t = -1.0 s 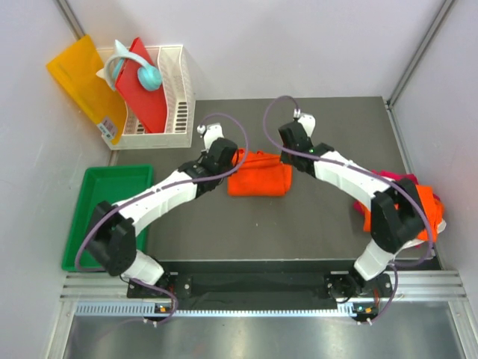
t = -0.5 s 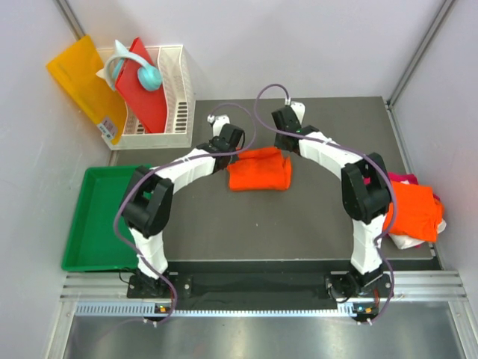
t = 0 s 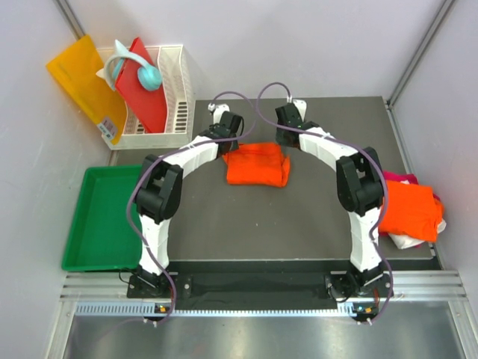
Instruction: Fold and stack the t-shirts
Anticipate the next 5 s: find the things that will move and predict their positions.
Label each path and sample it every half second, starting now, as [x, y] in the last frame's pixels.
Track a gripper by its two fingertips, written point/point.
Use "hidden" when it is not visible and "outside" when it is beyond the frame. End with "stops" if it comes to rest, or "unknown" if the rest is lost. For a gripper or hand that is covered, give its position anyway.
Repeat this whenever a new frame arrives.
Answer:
folded orange t-shirt: [257, 165] [257, 165] [257, 170] [260, 190] [265, 205] [266, 205] [265, 204] [265, 204] [265, 204] [272, 197] [286, 184]
robot's left gripper: [223, 146]/[231, 144] [239, 149]/[241, 149] [243, 169]/[244, 169] [244, 197]/[244, 197] [244, 212]/[246, 212] [256, 195]/[258, 195] [256, 203]/[257, 203] [257, 203]/[258, 203] [257, 203]/[257, 203] [256, 203]/[257, 202] [247, 195]/[250, 194]
robot's right gripper: [282, 141]/[292, 142] [281, 146]/[283, 146] [273, 171]/[274, 171] [277, 196]/[277, 196] [283, 203]/[290, 203] [287, 188]/[303, 189] [287, 207]/[308, 207] [275, 207]/[295, 208] [278, 205]/[286, 206] [286, 209]/[287, 209] [301, 211]/[302, 211]

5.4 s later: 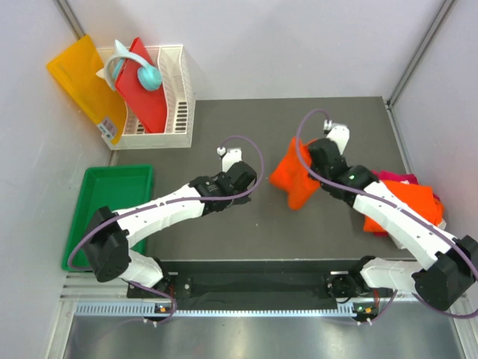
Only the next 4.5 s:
folded orange t-shirt: [297, 173] [364, 182] [390, 188] [394, 193] [395, 197] stops
robot's left gripper: [242, 194]/[245, 194] [236, 206]/[239, 206] [241, 209]/[243, 209] [243, 211]/[246, 211] [242, 211]/[244, 211] [237, 213]/[240, 214] [238, 216]/[242, 216] [242, 218]/[245, 219] [238, 216]/[242, 217] [226, 206]/[232, 207]
robot's right gripper: [317, 166]/[318, 166] [364, 161]/[365, 161] [405, 169]/[406, 169] [426, 197]/[427, 198] [425, 216]/[426, 216] [423, 228]/[423, 228] [421, 183]/[436, 201] [402, 181]/[402, 181] [403, 202]/[403, 203] [312, 142]/[339, 150]

